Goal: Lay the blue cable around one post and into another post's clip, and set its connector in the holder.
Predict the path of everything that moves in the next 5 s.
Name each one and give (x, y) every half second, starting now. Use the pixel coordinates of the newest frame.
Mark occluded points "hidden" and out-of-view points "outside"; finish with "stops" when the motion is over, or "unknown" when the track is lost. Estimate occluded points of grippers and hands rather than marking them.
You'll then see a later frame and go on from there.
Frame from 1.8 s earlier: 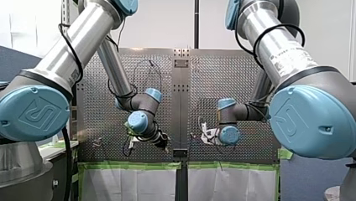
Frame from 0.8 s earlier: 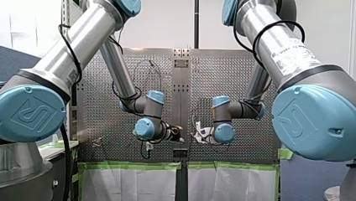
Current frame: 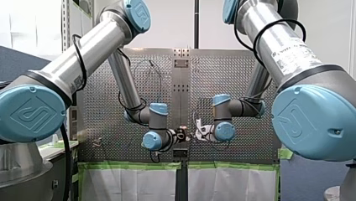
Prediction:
robot's left gripper: (185, 135) (183, 130) (186, 137) (186, 142) (183, 139) (182, 144) (181, 142) (181, 140) stops
robot's right gripper: (215, 133) (217, 133) (218, 131) (218, 131) (216, 132) (215, 132) (215, 132) (215, 132) (218, 130) (221, 139) (225, 137)

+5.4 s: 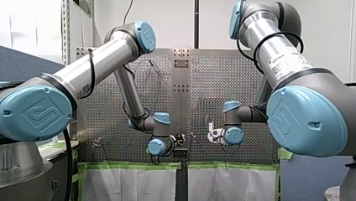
robot's right gripper: (227, 136) (228, 137) (229, 134) (229, 134) (230, 136) (233, 138) (236, 138) (239, 137) stops

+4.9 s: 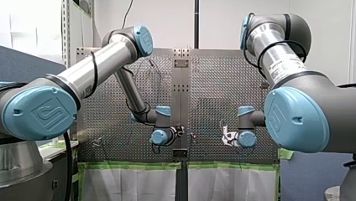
robot's left gripper: (182, 131) (186, 138) (186, 138) (183, 137) (179, 137) (178, 136) (177, 141) (175, 139) stops
robot's right gripper: (241, 138) (241, 138) (241, 138) (240, 141) (241, 147) (239, 146) (238, 145) (238, 144) (240, 144) (239, 142) (240, 139)

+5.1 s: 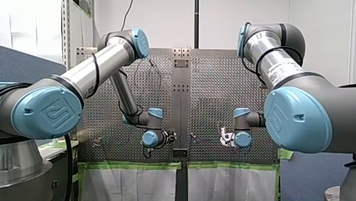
robot's left gripper: (174, 137) (174, 137) (173, 141) (181, 144) (182, 143) (183, 136) (186, 136) (187, 136) (187, 136) (186, 136) (183, 128)

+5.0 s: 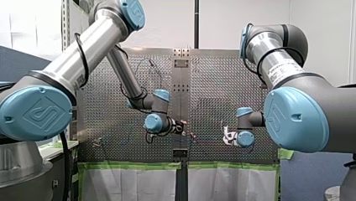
robot's left gripper: (183, 128) (177, 127) (165, 123) (155, 109) (149, 92) (144, 78) (140, 62) (149, 61) (152, 67) (151, 64) (142, 65)

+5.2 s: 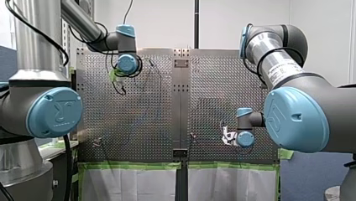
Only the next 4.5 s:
robot's left gripper: (137, 65) (130, 69) (130, 62) (139, 61) (140, 51) (143, 59) (142, 65) (141, 68) stops
robot's right gripper: (241, 138) (241, 138) (240, 137) (239, 138) (238, 138) (238, 138) (238, 138) (243, 139) (253, 143) (254, 134)

